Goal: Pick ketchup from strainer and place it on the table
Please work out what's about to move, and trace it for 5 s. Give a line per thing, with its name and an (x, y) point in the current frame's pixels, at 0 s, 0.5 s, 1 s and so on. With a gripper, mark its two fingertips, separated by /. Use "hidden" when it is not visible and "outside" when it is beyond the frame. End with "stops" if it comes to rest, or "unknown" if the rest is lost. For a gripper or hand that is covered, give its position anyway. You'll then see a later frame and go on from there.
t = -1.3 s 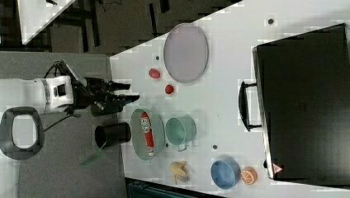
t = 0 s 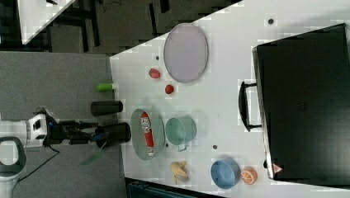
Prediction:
red ketchup bottle: (148, 133) (148, 133) (148, 133) (147, 133) (147, 132) (146, 131) (134, 131) (122, 128) (138, 108) (153, 87) (173, 94)
black robot gripper: (98, 125)/(107, 136) (99, 134)/(106, 140) (122, 136)/(128, 138) (132, 135)/(137, 135) (138, 132)/(143, 133) (143, 130)/(148, 130) (134, 130)/(139, 130) (123, 128)/(129, 128) (139, 107)/(145, 108) (155, 87)/(161, 88) (176, 94)/(181, 95)

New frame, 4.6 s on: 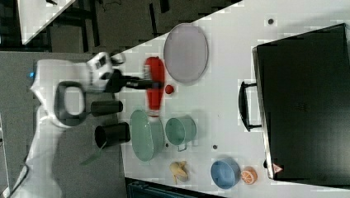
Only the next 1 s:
red ketchup bottle: (155, 85) (176, 95) (197, 106)
black robot gripper: (157, 84)/(162, 85) (178, 95)/(184, 96) (199, 106)/(205, 106)

